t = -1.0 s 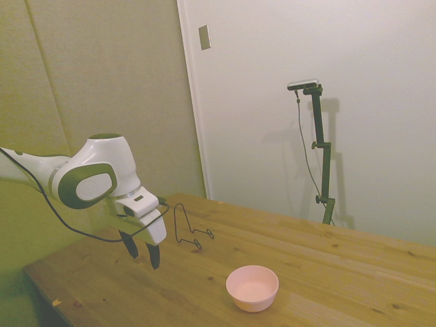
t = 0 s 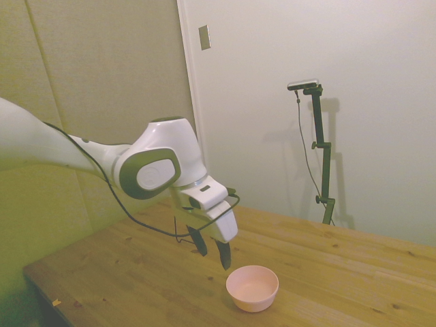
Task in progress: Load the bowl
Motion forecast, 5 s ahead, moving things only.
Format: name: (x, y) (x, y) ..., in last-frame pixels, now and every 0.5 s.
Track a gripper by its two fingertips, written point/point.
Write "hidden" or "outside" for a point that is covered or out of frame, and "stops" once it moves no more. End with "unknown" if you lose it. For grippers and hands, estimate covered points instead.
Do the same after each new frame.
pink bowl: (252, 289) (252, 289) (252, 289) (252, 289) (253, 290) (257, 280) (233, 228) (213, 198) (202, 197) (195, 211) (194, 215)
gripper: (225, 264)/(205, 252) (248, 270)/(228, 258) (254, 284)/(233, 271) (250, 283)/(235, 274) (244, 281)/(238, 277) (241, 268)/(240, 267) (216, 210)/(216, 210) (197, 187)/(197, 187) (192, 187)/(192, 187) (184, 198)/(184, 198) (183, 202)/(183, 202)

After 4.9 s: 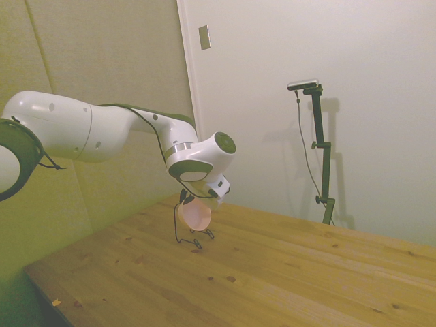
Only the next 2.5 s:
pink bowl: (194, 214) (191, 217) (191, 220) (191, 222) stops
gripper: (184, 202)/(184, 202) (181, 205)/(181, 205) (181, 206)/(181, 206) (181, 210)/(181, 210) (181, 211)/(180, 210) (189, 210)/(181, 203)

